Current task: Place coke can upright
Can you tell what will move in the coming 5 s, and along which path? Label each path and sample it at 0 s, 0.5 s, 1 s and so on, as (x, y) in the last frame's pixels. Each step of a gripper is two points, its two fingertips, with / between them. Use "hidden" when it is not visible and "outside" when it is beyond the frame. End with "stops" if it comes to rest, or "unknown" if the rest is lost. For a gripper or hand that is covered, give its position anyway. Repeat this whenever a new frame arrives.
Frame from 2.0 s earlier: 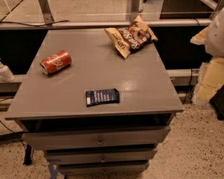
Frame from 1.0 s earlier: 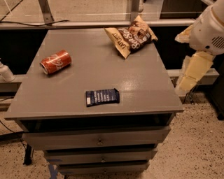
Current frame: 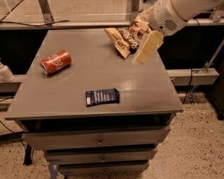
robot gripper: (136, 63)/(140, 17) (121, 56)/(125, 13) (103, 52)/(103, 10) (88, 54)/(84, 13) (81, 62)/(72, 24) (73, 70)/(61, 35) (69, 72)/(53, 39) (67, 71)/(50, 41) (65, 71)/(49, 46) (61, 67)/(54, 52) (60, 65)/(54, 51)

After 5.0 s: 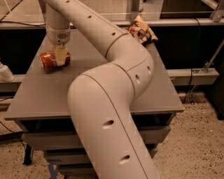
red coke can: (55, 59) (62, 46) (72, 36) (82, 37) (92, 38) (100, 39) (111, 44) (121, 48) (129, 52) (136, 57) (141, 59)
robot gripper: (60, 65)/(54, 51) (66, 54)/(62, 39) (72, 45)/(73, 31) (81, 46)/(84, 33) (89, 47)/(93, 34) (96, 48)/(101, 34) (106, 52)/(113, 40) (116, 56)/(123, 45) (123, 59)/(131, 50) (130, 63)/(138, 54) (135, 65)/(143, 57)

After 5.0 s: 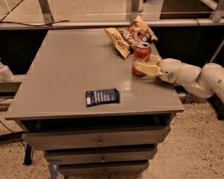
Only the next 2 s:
robot gripper: (135, 65)/(143, 57) (136, 68)/(145, 57) (137, 74)/(148, 56) (151, 75)/(165, 51) (170, 68)/(188, 40)

